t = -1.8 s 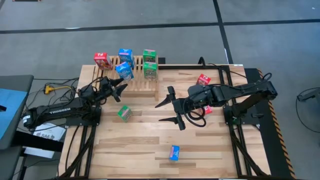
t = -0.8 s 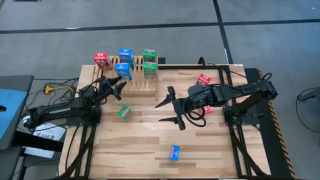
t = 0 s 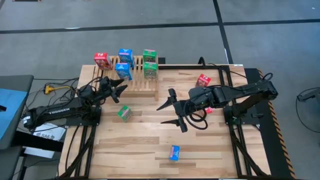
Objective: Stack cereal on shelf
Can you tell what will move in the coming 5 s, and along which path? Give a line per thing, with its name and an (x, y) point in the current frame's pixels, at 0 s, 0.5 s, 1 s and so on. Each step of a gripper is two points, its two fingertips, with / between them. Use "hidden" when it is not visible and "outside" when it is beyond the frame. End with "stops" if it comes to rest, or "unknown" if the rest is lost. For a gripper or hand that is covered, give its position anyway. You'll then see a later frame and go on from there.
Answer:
robot's left gripper: (124, 80)/(127, 85) (125, 81)/(126, 88) (121, 80)/(122, 88) (120, 81)/(120, 89) (120, 85)/(120, 94) (125, 86)/(125, 99) (129, 87)/(128, 100) stops
robot's right gripper: (161, 124)/(157, 110) (174, 121)/(171, 107) (185, 107)/(188, 95) (201, 104)/(209, 97) (206, 108)/(215, 103) (207, 108)/(216, 105) (206, 110)/(215, 108) stops

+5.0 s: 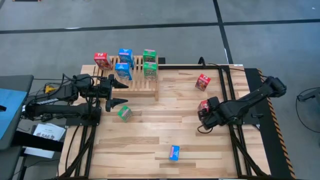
red cereal box: (204, 108) (204, 108) (198, 110) (187, 112) (176, 115) (162, 115) (159, 118) (156, 121) stops
robot's left gripper: (128, 87)/(128, 100) (128, 88)/(128, 100) (128, 87)/(128, 100) (129, 89)/(128, 101) (134, 101)/(130, 113) (142, 105)/(139, 116) (150, 109)/(147, 120) (154, 112)/(151, 124) stops
robot's right gripper: (204, 110)/(214, 107) (204, 110)/(212, 108) (205, 110)/(211, 108) (198, 112)/(204, 109) (179, 117)/(183, 111) (169, 116)/(171, 109) (164, 120)/(166, 113) (162, 123)/(163, 116) stops

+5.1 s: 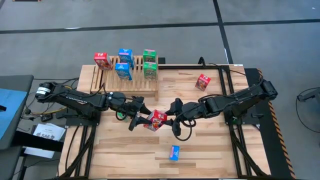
red cereal box: (155, 120) (147, 116) stops
robot's left gripper: (154, 115)/(152, 122) (153, 116)/(152, 123) (152, 118)/(151, 125) (150, 115)/(151, 122) (149, 110)/(151, 119) (145, 105)/(150, 113) (146, 105)/(152, 111) (148, 105)/(155, 112) (146, 106)/(153, 112) stops

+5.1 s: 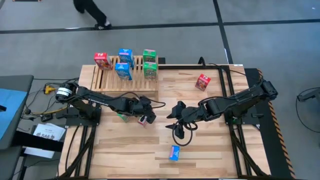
red cereal box: (146, 116) (146, 116) (146, 117) (146, 117) (146, 117) (147, 118) (147, 115) (141, 110) (133, 105) (123, 100) (119, 98)
robot's left gripper: (146, 106)/(154, 113) (144, 106)/(152, 113) (145, 108)/(153, 115) (146, 109)/(152, 114) (147, 110)/(151, 113) (149, 111)/(153, 115) (148, 107)/(151, 113) (141, 105)/(144, 111) (131, 97)/(133, 104) (120, 93)/(123, 99) (115, 92)/(119, 98)

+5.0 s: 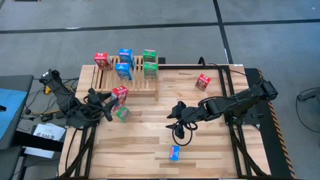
red cereal box: (119, 98) (118, 98) (119, 95) (117, 90) (113, 84) (111, 83) (109, 82) stops
robot's left gripper: (115, 92)/(119, 98) (115, 95)/(119, 101) (114, 87)/(120, 92) (114, 86)/(118, 89) (107, 79)/(111, 82) (103, 76)/(106, 79) (101, 73)/(105, 75) (104, 76)/(108, 78) stops
robot's right gripper: (166, 127)/(167, 118) (166, 127)/(167, 118) (166, 127)/(167, 118) (166, 127)/(167, 118) (167, 131)/(168, 122) (168, 133)/(168, 123) (166, 127)/(167, 117) (172, 112)/(174, 102) (186, 108)/(188, 98) (192, 106)/(195, 97) (196, 104)/(199, 97)

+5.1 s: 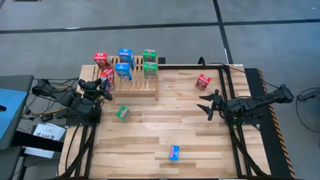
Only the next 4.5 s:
red cereal box: (107, 81) (107, 81) (107, 81) (107, 81) (105, 78) (103, 76) (103, 75) (103, 75) (103, 77) (103, 79)
robot's left gripper: (104, 77)/(108, 79) (104, 77)/(108, 79) (104, 77)/(108, 79) (104, 77)/(108, 79) (102, 74)/(106, 76) (100, 72)/(104, 73) (101, 72)/(106, 73) (100, 72)/(107, 74) stops

